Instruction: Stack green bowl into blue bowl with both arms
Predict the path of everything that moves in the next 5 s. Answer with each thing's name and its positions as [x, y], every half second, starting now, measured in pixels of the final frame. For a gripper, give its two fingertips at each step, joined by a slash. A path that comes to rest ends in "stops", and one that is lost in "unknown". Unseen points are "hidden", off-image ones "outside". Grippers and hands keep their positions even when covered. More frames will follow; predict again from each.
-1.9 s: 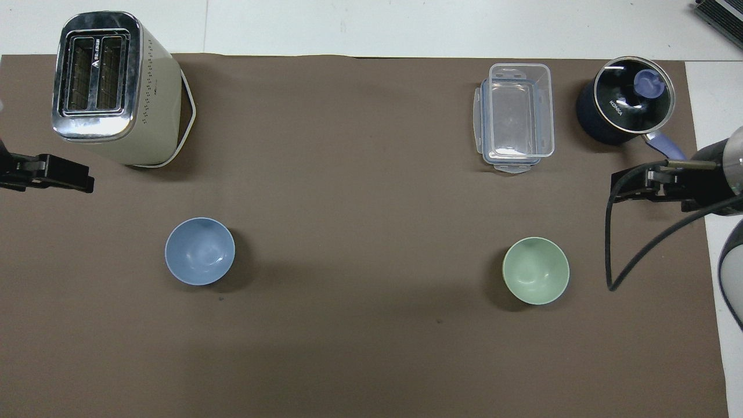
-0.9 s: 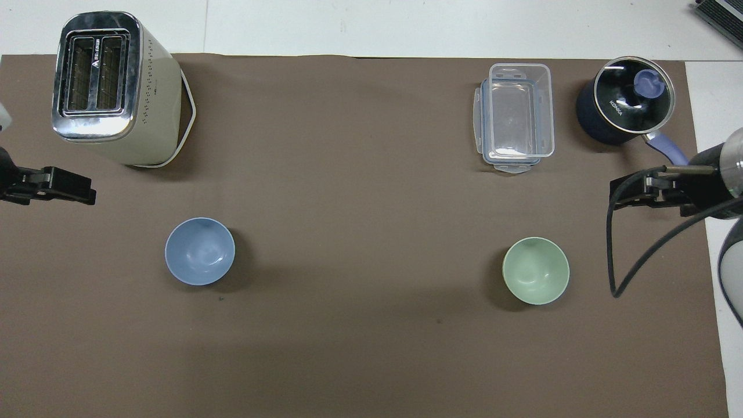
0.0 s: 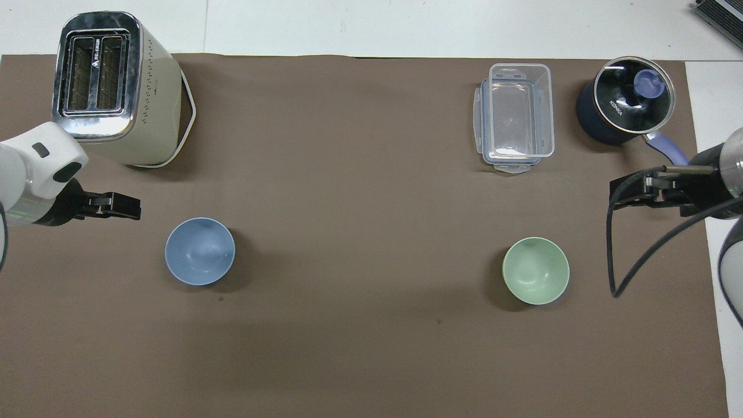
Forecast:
blue bowl: [200, 251] [200, 251] [200, 251] [207, 247] [207, 236] [197, 218] [213, 215] [284, 236] [339, 267] [349, 279] [346, 277]
robot's left gripper: [133, 212]/[81, 213] [170, 221]/[123, 222] [196, 237]/[153, 239] [198, 241]/[170, 245] [181, 237]/[178, 238] [157, 217]/[154, 217] [175, 214]/[172, 215] [251, 233]/[248, 233] [307, 261]/[305, 261] [328, 266]/[313, 266] [298, 236]/[255, 238]
robot's right gripper: [683, 208]/[615, 202] [683, 208]/[615, 202] [683, 208]/[615, 202] [683, 208]/[615, 202] [683, 208]/[616, 202] [683, 208]/[616, 202] [683, 208]/[616, 202] [685, 208]/[618, 202] [683, 210]/[616, 204] [677, 214]/[614, 210] [656, 230]/[600, 228]

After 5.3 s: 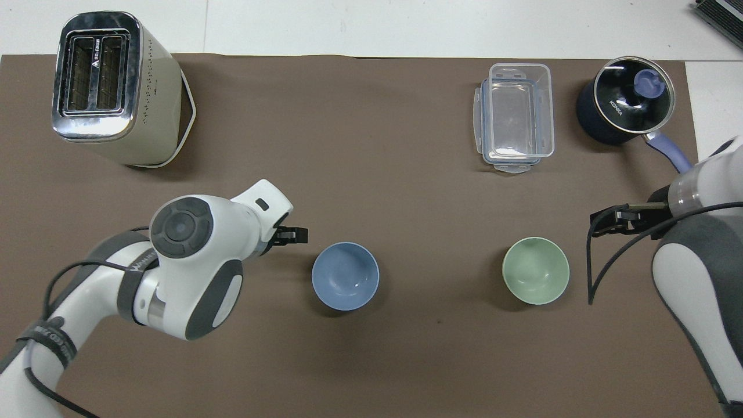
green bowl: [535, 271] [535, 271] [535, 271] [535, 271] [534, 271] [501, 261] [433, 265] [360, 271] [347, 275] stops
robot's left gripper: [251, 208]/[207, 210] [163, 187]/[114, 189] [106, 170]/[49, 173] [71, 168]/[8, 174] stops
robot's right gripper: [633, 241]/[581, 239] [609, 254]/[563, 253] [593, 261]/[550, 262] [581, 265]/[548, 265] [562, 261]/[561, 261] [534, 256]/[533, 256] [466, 260]/[465, 260] [394, 267]/[392, 267] [382, 273]/[380, 273] stops

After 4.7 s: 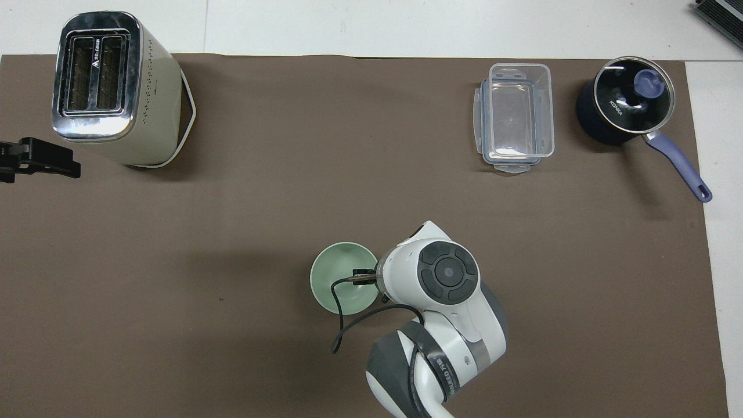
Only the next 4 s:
robot's right gripper: [381, 275]/[379, 275] [384, 275]/[377, 276] [404, 261]/[371, 261] [505, 223]/[456, 214] [634, 194]/[575, 180] [683, 193]/[615, 183] [682, 192]/[615, 185] [687, 204]/[621, 197] [687, 206]/[621, 199]

